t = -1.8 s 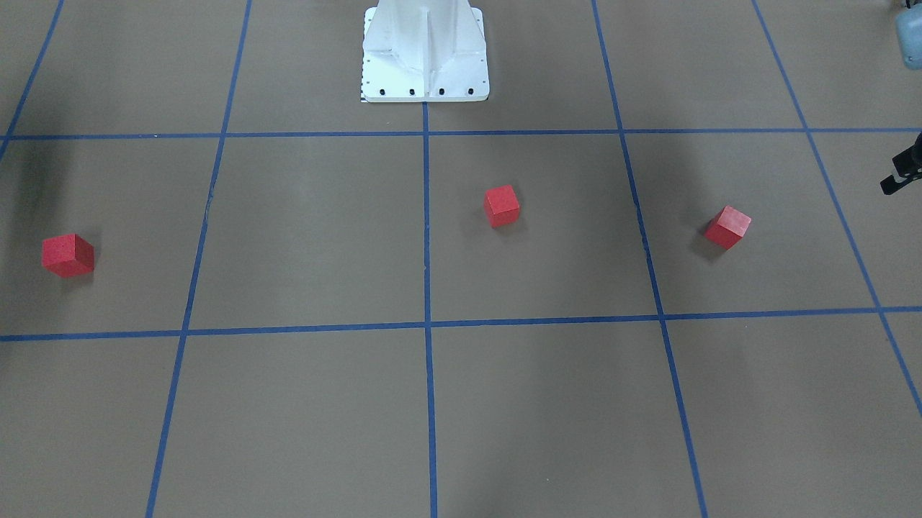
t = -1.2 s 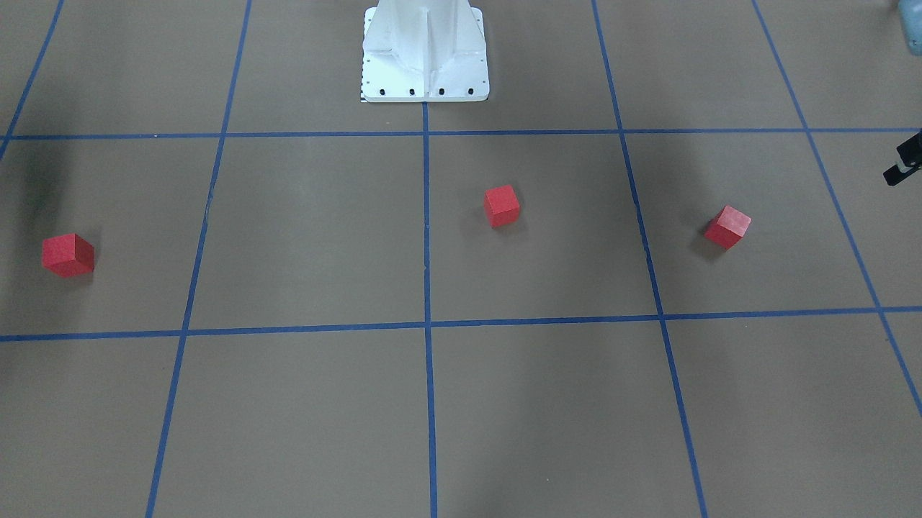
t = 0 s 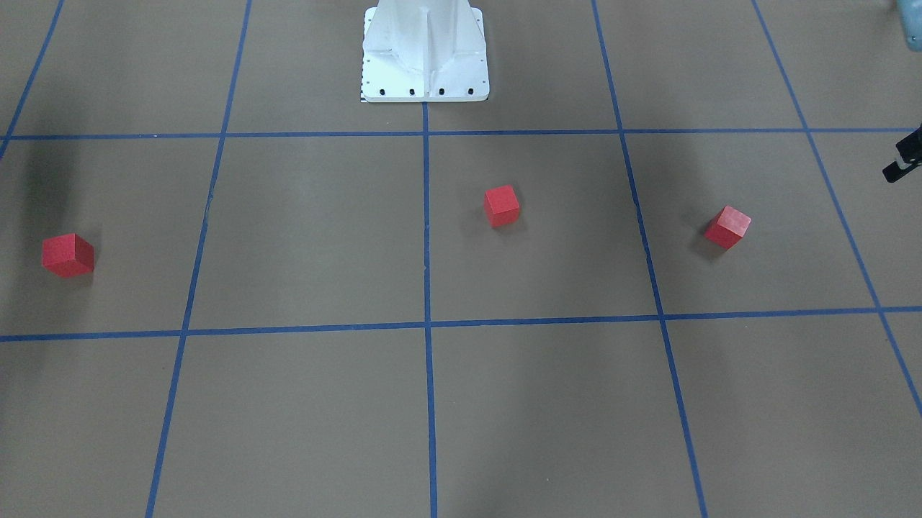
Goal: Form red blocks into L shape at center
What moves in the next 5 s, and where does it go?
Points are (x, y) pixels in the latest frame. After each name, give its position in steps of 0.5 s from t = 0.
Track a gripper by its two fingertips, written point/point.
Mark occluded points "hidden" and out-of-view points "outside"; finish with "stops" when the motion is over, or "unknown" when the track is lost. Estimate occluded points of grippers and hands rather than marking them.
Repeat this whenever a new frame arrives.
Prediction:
red cube: (68, 255) (68, 255) (68, 255) (68, 255) (68, 255) (68, 255) (126, 253) (223, 250) (356, 242) (400, 238) (415, 237)
robot's right gripper: outside (27, 235)/outside (71, 236)/(15, 252) (82, 239)/(26, 255) (91, 250)/(39, 265) (86, 251)/(55, 260) (128, 253)/(94, 261) (279, 252)/(247, 254) (396, 243)/(365, 242) (432, 235)/(403, 235) (437, 238)/(409, 238)

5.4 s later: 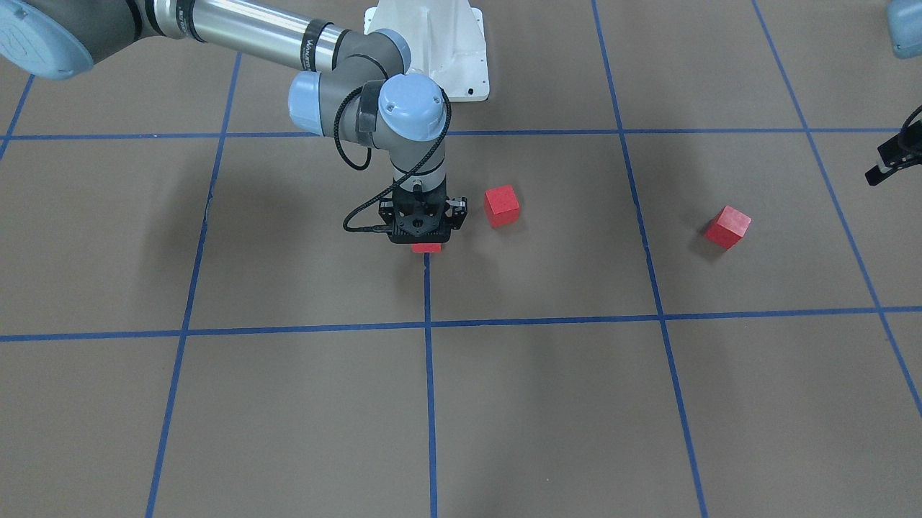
red cube: (501, 206) (501, 206) (501, 206) (501, 206) (501, 206) (500, 207) (493, 212) (486, 217) (471, 228) (445, 247) (419, 266)
robot's left gripper: outside/(872, 181) outside/(869, 181) (820, 194)/(770, 192) (609, 181)/(562, 189) (517, 181)/(472, 193) (516, 186)/(472, 198) (522, 191)/(480, 204) (510, 199)/(485, 206) (473, 229)/(442, 231) (430, 266)/(398, 267) (425, 264)/(395, 264)
robot's right gripper: (439, 239)/(411, 239) (450, 236)/(403, 237) (406, 241)/(352, 245) (267, 250)/(209, 258) (248, 253)/(190, 261) stops

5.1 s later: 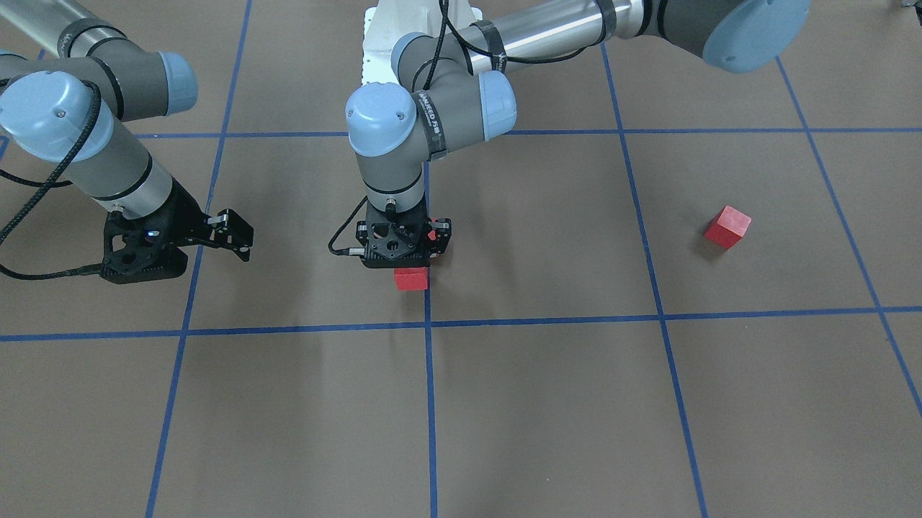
red cube: (412, 270) (416, 270) (420, 269) (422, 267) (424, 265) (425, 262) stops
robot's left gripper: (426, 263)/(396, 264) (431, 262)/(402, 263) (436, 261)/(407, 262) (439, 261)/(409, 263) (438, 258)/(409, 260) (439, 255)/(410, 256) (438, 252)/(409, 253) (440, 254)/(411, 255) stops

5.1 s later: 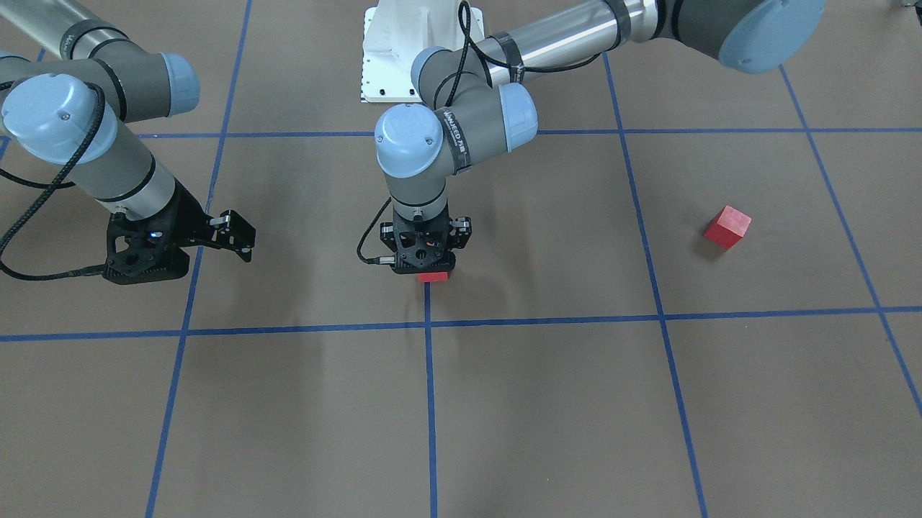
robot's left gripper: (445, 256)/(416, 257) (445, 255)/(417, 257) (449, 253)/(412, 255) (452, 248)/(401, 251) (504, 248)/(451, 250) (640, 256)/(587, 247) (743, 254)/(693, 230) (769, 236)/(721, 212) (762, 235)/(715, 214) (756, 237)/(710, 216) (748, 238)/(710, 220)

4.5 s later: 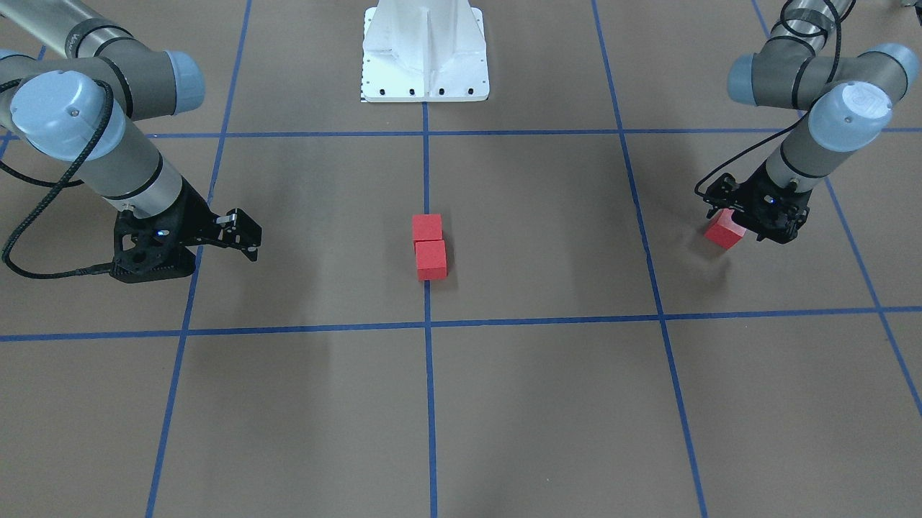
red cube: (728, 226) (727, 228) (721, 226) (709, 218) (661, 219) (576, 229) (495, 239) (483, 258) (472, 273) (469, 269) (467, 266)
robot's left gripper: (757, 237)/(711, 216) (750, 239)/(709, 219) (737, 237)/(711, 225) (730, 230)/(700, 218) (686, 209)/(655, 210) (547, 218)/(522, 235) (490, 239)/(481, 265) (482, 257)/(485, 285) (479, 256)/(483, 283) (475, 251)/(478, 279) (473, 249)/(477, 276)

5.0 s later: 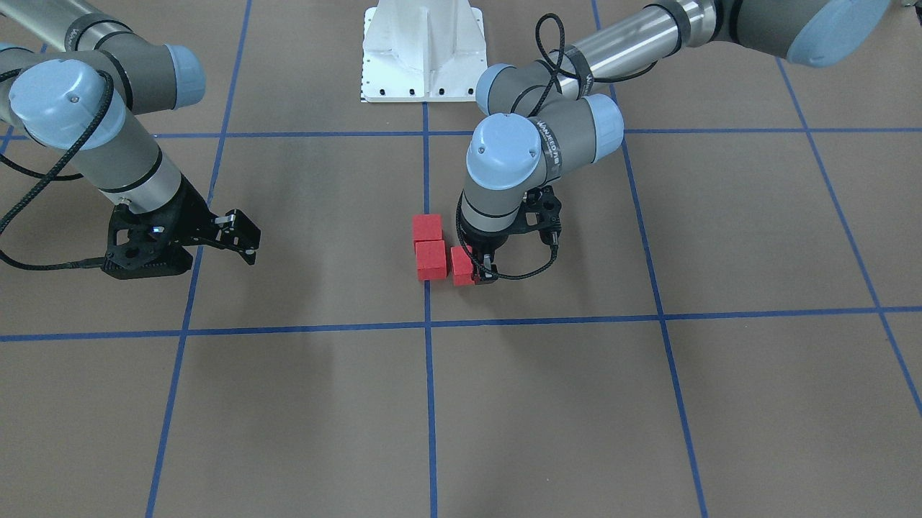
robot's left gripper: (473, 249)/(477, 276) (471, 247)/(475, 275) (469, 244)/(473, 272) (468, 243)/(472, 270) (466, 240)/(471, 270) (466, 227)/(472, 273) (499, 202)/(499, 246) (489, 198)/(487, 242) (484, 202)/(482, 246) stops

